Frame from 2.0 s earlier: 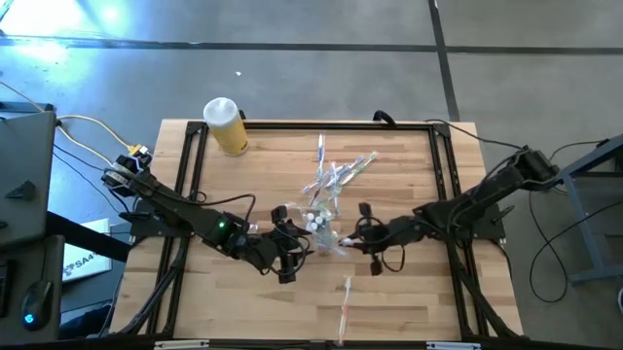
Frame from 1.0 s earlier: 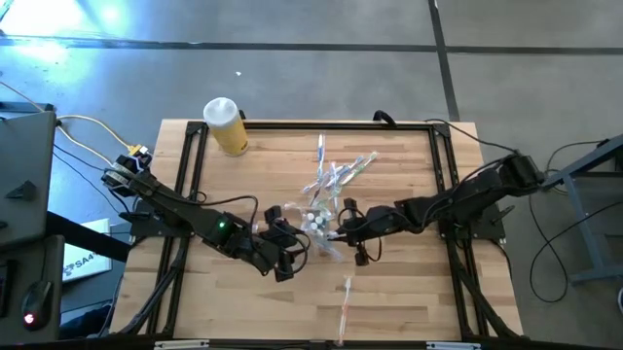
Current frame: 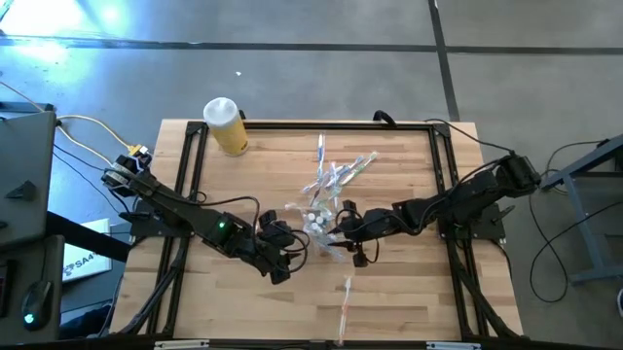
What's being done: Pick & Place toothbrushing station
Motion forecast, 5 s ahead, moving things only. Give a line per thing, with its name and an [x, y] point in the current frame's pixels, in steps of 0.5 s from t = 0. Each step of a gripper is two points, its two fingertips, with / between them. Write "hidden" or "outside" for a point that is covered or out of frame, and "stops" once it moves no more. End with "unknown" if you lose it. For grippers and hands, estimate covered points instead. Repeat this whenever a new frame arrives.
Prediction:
blue wrapped toothbrush: [231, 235] [231, 235] [231, 235] [231, 235] [231, 235] [230, 234] hidden hidden [287, 245] [307, 272] [325, 276]
robot's left gripper: [296, 238]/[300, 253] [272, 231]/[277, 245] [224, 229]/[229, 242] [213, 226]/[216, 239] [209, 230]/[214, 240] [218, 231]/[218, 231] [233, 220]/[233, 220] [255, 220]/[255, 220] [281, 227]/[281, 227] [305, 260]/[305, 260] [326, 271]/[326, 271]
robot's right gripper: [328, 244]/[326, 236] [339, 245]/[336, 226] [351, 254]/[346, 234] [351, 255]/[346, 236] [351, 255]/[346, 236] [353, 255]/[349, 237] [356, 259]/[351, 240] [356, 259]/[352, 240] [356, 258]/[352, 240] [352, 259]/[347, 240] [342, 268]/[334, 248]

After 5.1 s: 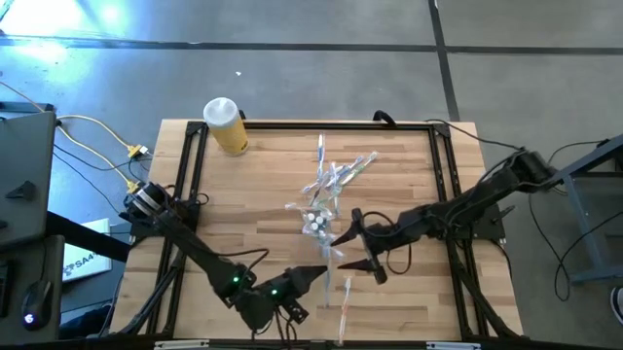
blue wrapped toothbrush: [328, 275] [330, 275] [329, 267] [327, 258] [325, 250] [322, 240] [319, 231] stops
robot's left gripper: [327, 269]/[327, 269] [330, 268]/[330, 268] [333, 260]/[333, 260] [334, 266]/[334, 266] [314, 252]/[316, 257] [297, 240]/[299, 245] [296, 225]/[296, 229] [294, 216]/[295, 220] [294, 219]/[295, 223] [294, 220]/[295, 224] [293, 227]/[294, 231]
robot's right gripper: [338, 268]/[331, 248] [333, 270]/[325, 251] [332, 267]/[326, 254] [330, 263]/[330, 262] [327, 256]/[327, 255] [325, 241]/[325, 241] [323, 236]/[323, 236] [316, 237]/[316, 236] [319, 239]/[318, 235] [320, 243]/[318, 227] [347, 234]/[346, 212]

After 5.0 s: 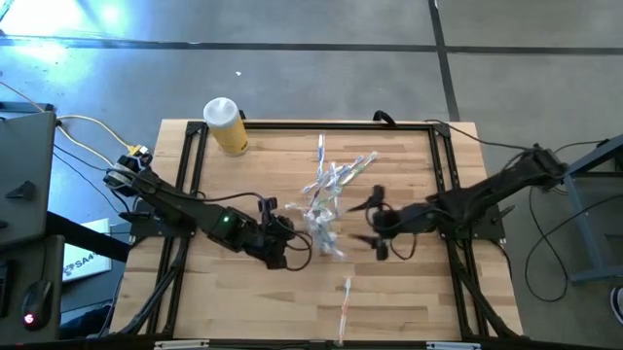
orange wrapped toothbrush: [345, 310] [345, 310] [345, 310] [344, 310] [344, 310] [344, 310] [342, 286] [341, 278] [338, 280] stops
robot's left gripper: [293, 227]/[294, 231] [287, 251]/[287, 255] [296, 273]/[297, 278] [310, 286]/[310, 291] [313, 288]/[313, 293] [315, 285]/[316, 290] [317, 281]/[318, 286] [323, 277]/[325, 292] [321, 271]/[323, 287] [321, 266]/[323, 283] [323, 267]/[324, 280]
robot's right gripper: [347, 234]/[346, 212] [379, 261]/[376, 244] [365, 295]/[355, 281] [360, 306]/[350, 293] [351, 301]/[341, 289] [352, 296]/[346, 288] [353, 275]/[353, 275] [353, 276]/[353, 275] [343, 281]/[343, 280] [340, 277]/[340, 277] [341, 274]/[341, 273]

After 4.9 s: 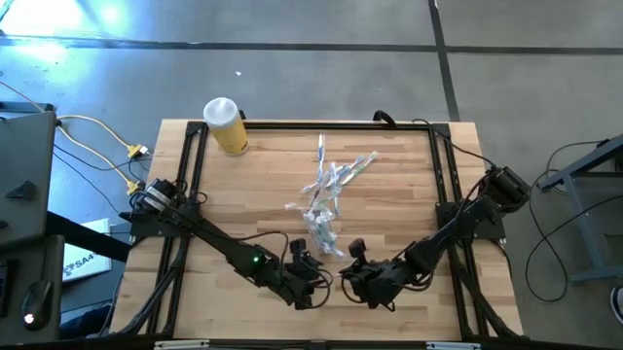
orange wrapped toothbrush: [336, 277] [336, 278] [332, 284] [319, 298] [328, 323] [345, 324] [354, 310] [352, 310] [349, 313] [349, 312] [349, 305]
robot's left gripper: [323, 266]/[324, 281] [323, 277]/[323, 279] [323, 281]/[323, 282] [313, 299]/[313, 301] [323, 343]/[323, 345] [344, 319]/[344, 320] [353, 305]/[352, 306] [348, 308]/[347, 309] [345, 307]/[345, 308] [340, 302]/[340, 303] [343, 296]/[343, 297]
robot's right gripper: [341, 274]/[341, 274] [342, 275]/[342, 273] [345, 284]/[342, 274] [374, 310]/[368, 295] [384, 335]/[376, 320] [371, 323]/[366, 307] [356, 304]/[353, 288] [358, 296]/[357, 280] [360, 301]/[358, 285] [354, 295]/[353, 278] [362, 317]/[358, 301]

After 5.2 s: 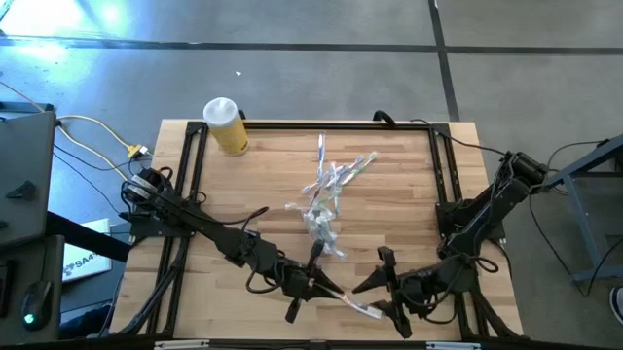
orange wrapped toothbrush: [349, 301] [350, 296] [349, 292] [348, 291] [344, 277] [341, 263] [338, 253] [337, 250] [336, 248] stops
robot's left gripper: [343, 295]/[343, 297] [345, 290]/[345, 291] [345, 288]/[345, 289] [345, 286]/[345, 288] [345, 282]/[341, 294] [343, 266]/[339, 281] [337, 251]/[336, 267] [344, 240]/[344, 256] [352, 244]/[350, 260] [353, 240]/[352, 256] [353, 247]/[353, 249]
robot's right gripper: [357, 310]/[353, 294] [351, 308]/[346, 293] [347, 299]/[347, 298] [347, 299]/[347, 297] [343, 288]/[343, 288] [339, 261]/[339, 261] [342, 250]/[342, 249] stops

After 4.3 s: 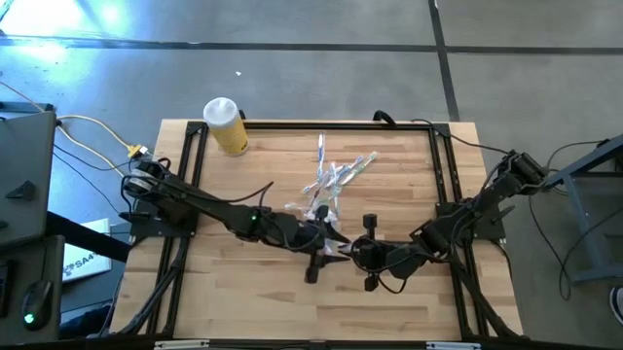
orange wrapped toothbrush: [334, 247] [334, 246] [334, 245] [326, 240] [324, 241] [324, 241] [324, 241] [322, 240] [318, 239] stops
robot's left gripper: [353, 243]/[351, 258] [354, 243]/[353, 252] [354, 247]/[354, 248] [339, 254]/[339, 255] [325, 252]/[325, 253] [322, 236]/[322, 236] [320, 236]/[320, 237] [315, 236]/[315, 236] [311, 238]/[311, 238] [310, 239]/[310, 246] [307, 236]/[306, 243]
robot's right gripper: [338, 249]/[338, 248] [338, 249]/[338, 249] [339, 258]/[338, 248] [355, 273]/[355, 254] [368, 289]/[365, 270] [367, 289]/[365, 271] [362, 280]/[360, 263] [357, 269]/[356, 253] [352, 257]/[353, 241] [352, 240]/[356, 225] [357, 223]/[362, 210]

